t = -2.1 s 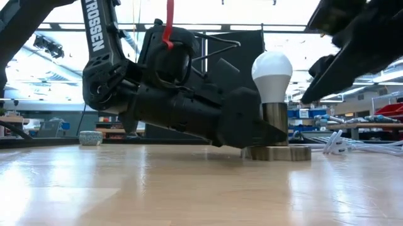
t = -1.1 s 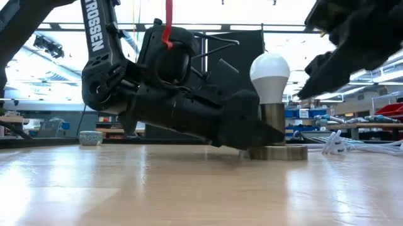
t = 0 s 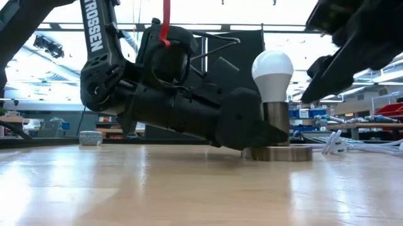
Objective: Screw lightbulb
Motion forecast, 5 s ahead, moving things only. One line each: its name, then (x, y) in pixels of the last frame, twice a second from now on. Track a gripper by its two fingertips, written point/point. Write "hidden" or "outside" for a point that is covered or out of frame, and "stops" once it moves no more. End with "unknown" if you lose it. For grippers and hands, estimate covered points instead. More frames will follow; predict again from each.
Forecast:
white light bulb: (273, 75) (278, 69) (269, 78) (274, 74) (276, 72) stops
robot's right gripper: (323, 83)/(301, 102) (292, 71)/(277, 88) (335, 60)/(303, 88) (332, 63)/(310, 76) (321, 80)/(293, 86) (296, 75)/(262, 81) (298, 91)/(261, 96) (287, 91)/(256, 95) (283, 101)/(254, 103) (282, 103)/(256, 104) (275, 103)/(259, 106)

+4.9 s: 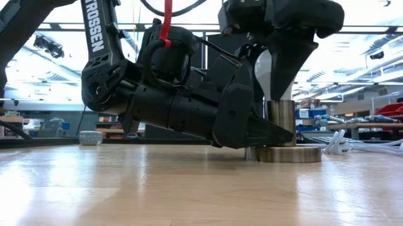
robot's left gripper: (278, 143)/(290, 143) (278, 143)/(289, 143) (277, 142)/(289, 142) (277, 138)/(289, 137) (276, 145)/(288, 146) (276, 146)/(288, 147) (275, 146)/(287, 146) (275, 146)/(287, 146) (276, 142)/(291, 141) (265, 127)/(278, 125) (275, 134)/(290, 134)
robot's right gripper: (276, 104)/(258, 106) (267, 104)/(263, 107) (261, 103)/(267, 108) (254, 77)/(258, 86) (257, 45)/(259, 58) (317, 27)/(309, 34) (313, 95)/(308, 100) (279, 91)/(280, 99) (279, 88)/(279, 96) (284, 86)/(282, 95) (281, 84)/(280, 94)

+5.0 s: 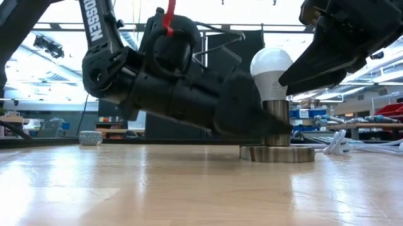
robot's left gripper: (275, 134)/(290, 134) (276, 143)/(292, 145) (277, 145)/(288, 147) (276, 147)/(288, 148) stops
robot's right gripper: (281, 84)/(280, 94) (280, 82)/(280, 93) (277, 99)/(279, 105) (269, 100)/(273, 103) (276, 97)/(280, 97) (299, 97)/(301, 101) (254, 101)/(265, 102) (248, 87)/(260, 90) (239, 86)/(251, 87) (239, 88)/(249, 88) (239, 89)/(245, 90)

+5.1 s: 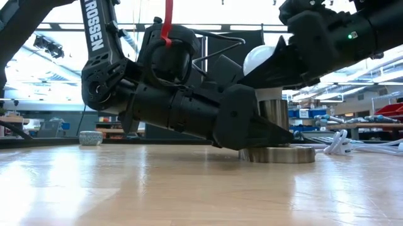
white light bulb: (266, 72) (276, 71) (273, 70) (271, 69) (272, 69) (272, 70) (269, 70) (269, 70) (270, 69) stops
robot's left gripper: (278, 149)/(289, 151) (282, 149)/(292, 151) (285, 145)/(295, 147) (286, 144)/(295, 146) (285, 147)/(294, 149) stops
robot's right gripper: (240, 90)/(245, 91) (258, 89)/(252, 98) (264, 88)/(247, 98) (267, 83)/(249, 97) (260, 95)/(248, 108) (261, 85)/(260, 99) (250, 75)/(255, 88) (238, 87)/(245, 97) (241, 85)/(246, 92) (241, 87)/(246, 92) (241, 88)/(241, 94)

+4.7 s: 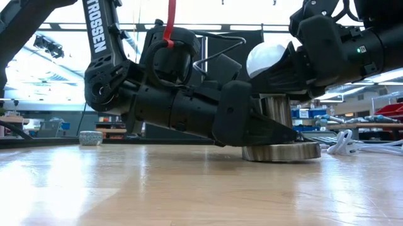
robot's right gripper: (241, 87)/(245, 92) (249, 88)/(245, 95) (259, 89)/(246, 97) (274, 84)/(254, 92) (261, 82)/(240, 102) (252, 89)/(245, 102) (244, 71)/(248, 86) (232, 70)/(241, 82) (232, 78)/(241, 84) (242, 91)/(249, 94) (240, 75)/(246, 82)

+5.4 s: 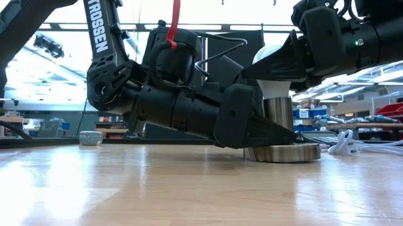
robot's left gripper: (283, 151)/(293, 153) (284, 151)/(294, 153) (285, 152)/(294, 154) (289, 150)/(297, 152) (291, 146)/(298, 147) (290, 146)/(298, 147) (291, 145)/(299, 145) (288, 146)/(298, 145) (281, 148)/(292, 147) (278, 149)/(290, 149) (278, 150)/(289, 150)
robot's right gripper: (241, 77)/(245, 83) (242, 77)/(244, 82) (246, 80)/(245, 88) (259, 78)/(244, 90) (272, 76)/(247, 91) (260, 75)/(238, 93) (264, 91)/(247, 107) (285, 83)/(274, 99) (284, 71)/(284, 93) (269, 80)/(279, 95) (261, 82)/(277, 99)

